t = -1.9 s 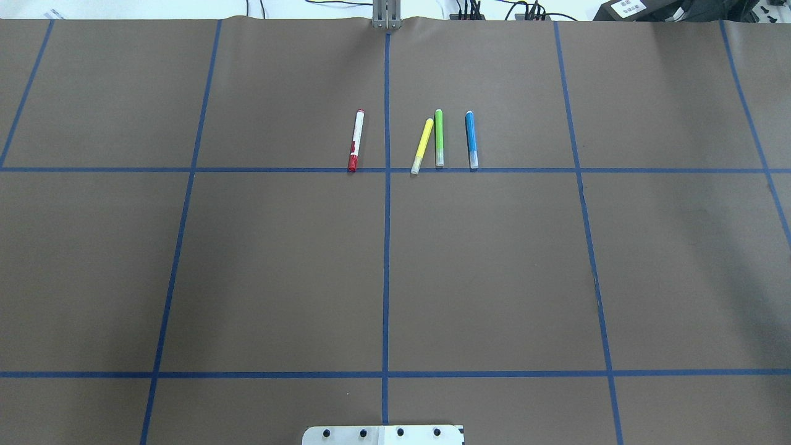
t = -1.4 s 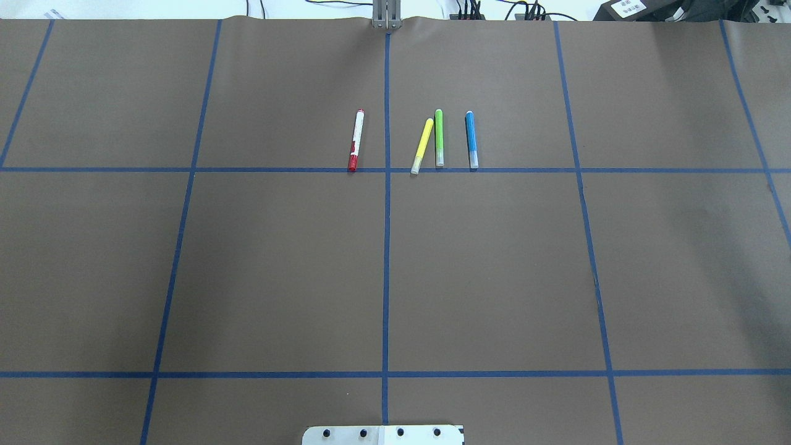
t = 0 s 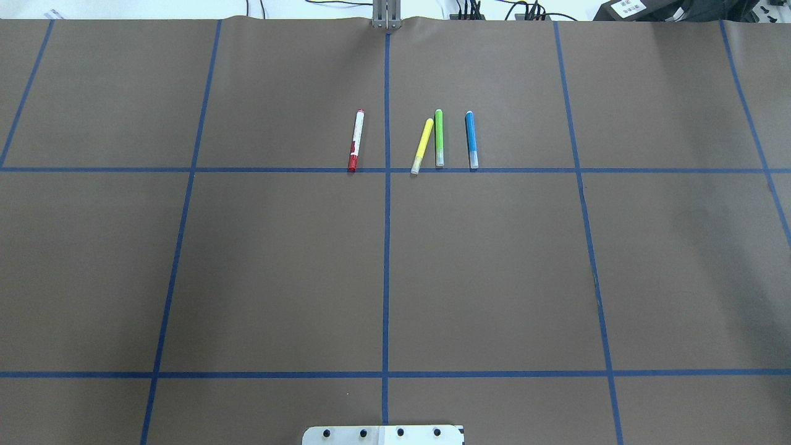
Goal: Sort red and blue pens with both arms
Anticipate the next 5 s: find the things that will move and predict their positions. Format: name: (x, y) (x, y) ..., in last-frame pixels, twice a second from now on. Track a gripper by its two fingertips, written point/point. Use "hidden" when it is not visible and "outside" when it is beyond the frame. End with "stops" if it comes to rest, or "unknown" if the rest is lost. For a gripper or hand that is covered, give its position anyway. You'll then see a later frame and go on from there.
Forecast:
robot's left gripper: outside outside outside/(29, 184) (116, 177)/(163, 177) (225, 173)/(272, 174) (290, 160)/(334, 161) (316, 152)/(356, 154) (328, 161)/(358, 163) (335, 163)/(361, 165) (347, 163)/(353, 164) (358, 151)/(365, 150)
robot's right gripper: outside outside (778, 179)/outside (753, 173)/outside (690, 165)/(731, 157) (660, 168)/(700, 159) (651, 169)/(690, 160) (644, 172)/(683, 162) (639, 173)/(678, 163) (639, 175)/(677, 165) (631, 175)/(670, 166)

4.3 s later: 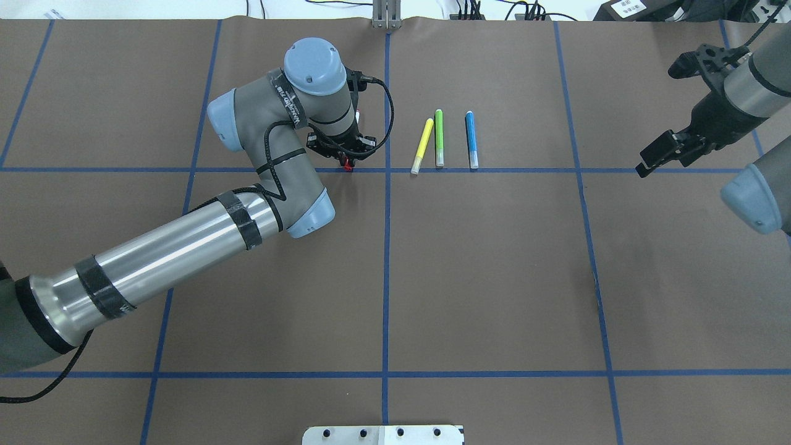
red and white pen: (353, 141) (359, 130) (318, 133) hidden hidden hidden hidden hidden hidden hidden hidden
robot's left gripper: (344, 163)/(355, 164) (355, 155)/(362, 155) (325, 158)/(332, 157) (194, 177)/(201, 175) (3, 209)/(10, 207) outside outside outside outside outside outside
robot's right gripper: (639, 174)/(678, 164) (636, 175)/(675, 165) (610, 175)/(651, 168) (577, 181)/(619, 175) (557, 183)/(598, 177) (543, 173)/(584, 169) (528, 171)/(571, 167) (514, 168)/(557, 166) (502, 158)/(546, 157) (491, 152)/(534, 153) (478, 148)/(520, 151)

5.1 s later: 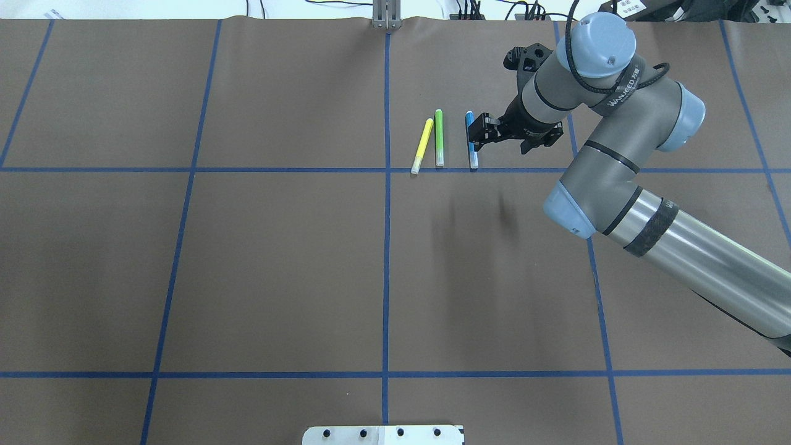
blue pen: (471, 140) (471, 140) (471, 140) (471, 140) (471, 140) (471, 140) (471, 140) (472, 140) (475, 139) (492, 119) (548, 96)
robot's right gripper: (477, 148)/(520, 151) (473, 146)/(515, 148) (467, 141)/(509, 144) (460, 140)/(502, 145) (457, 148)/(498, 154) (460, 150)/(497, 154) (461, 151)/(491, 154) (459, 157)/(486, 159) (467, 160)/(476, 161) (479, 141)/(487, 143) (534, 119)/(542, 122)

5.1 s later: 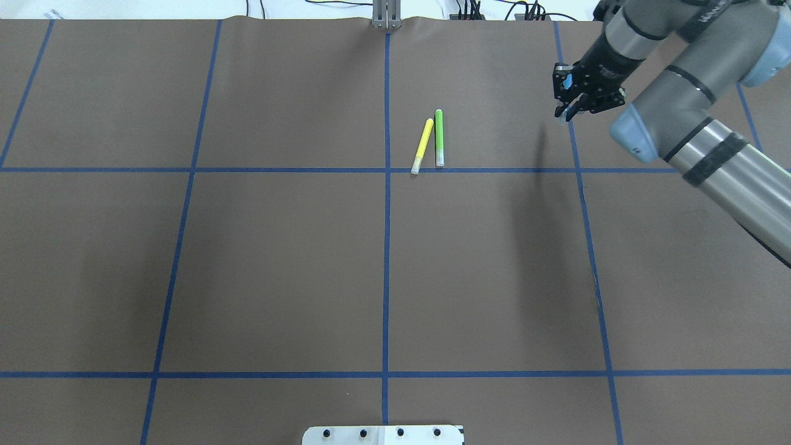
blue pen: (567, 90) (653, 103) (739, 115) hidden hidden hidden hidden hidden hidden hidden hidden
robot's left gripper: outside outside outside outside outside outside outside/(7, 118) outside/(10, 114) stops
robot's right gripper: (556, 116)/(563, 119) (635, 115)/(642, 119) (733, 136)/(741, 138) outside outside outside outside outside outside outside outside

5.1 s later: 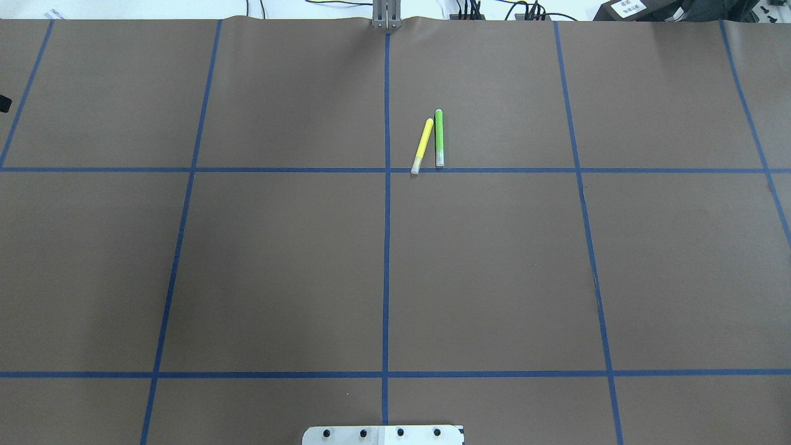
robot's left gripper: outside/(11, 109) outside/(10, 109) outside/(0, 114) outside outside outside outside outside outside stops
robot's right gripper: outside outside outside outside outside outside outside outside outside outside (790, 150)/outside

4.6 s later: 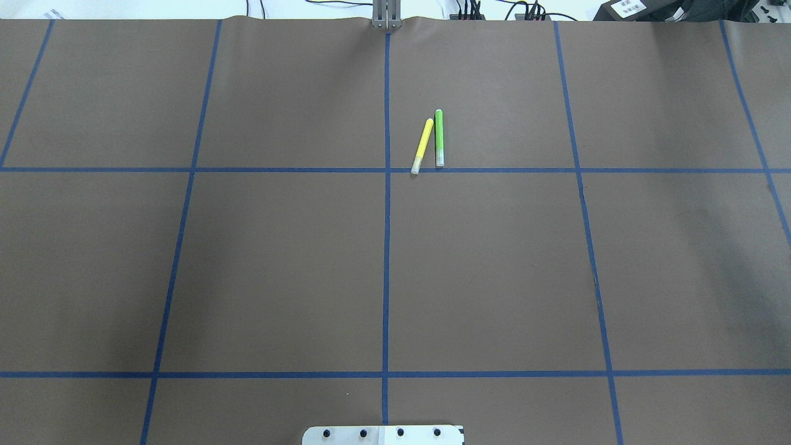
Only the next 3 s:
robot's right gripper: outside (788, 151)/outside (780, 152)/outside (782, 161)/outside (769, 168)/outside (762, 171)/outside (761, 172)/outside

